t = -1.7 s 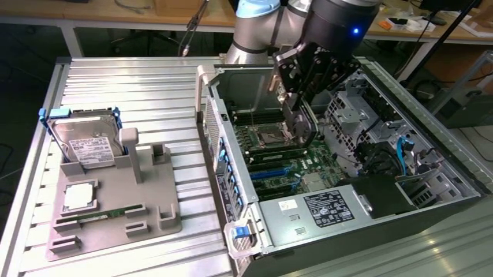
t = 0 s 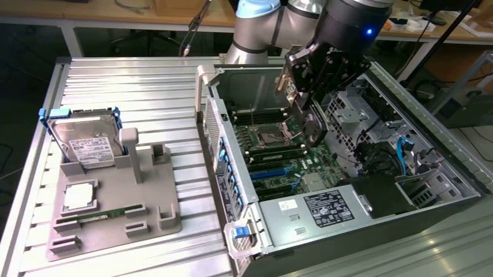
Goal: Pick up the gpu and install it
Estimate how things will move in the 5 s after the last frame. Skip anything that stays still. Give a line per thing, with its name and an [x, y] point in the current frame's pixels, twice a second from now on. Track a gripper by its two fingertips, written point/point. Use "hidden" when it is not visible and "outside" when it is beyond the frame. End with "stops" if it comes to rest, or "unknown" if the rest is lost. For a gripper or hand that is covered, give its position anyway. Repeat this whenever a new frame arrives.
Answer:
graphics card with black fan: [307, 114] [310, 114] [312, 113] [315, 113] [318, 112] [321, 112] [323, 111] [325, 111] [327, 111] stops
gripper: [312, 105]/[303, 105] [314, 104]/[305, 105] [316, 104]/[307, 105] [319, 104]/[311, 105] [322, 104]/[313, 104] [324, 104]/[316, 104] [329, 103]/[321, 104] [334, 103]/[326, 103] stops

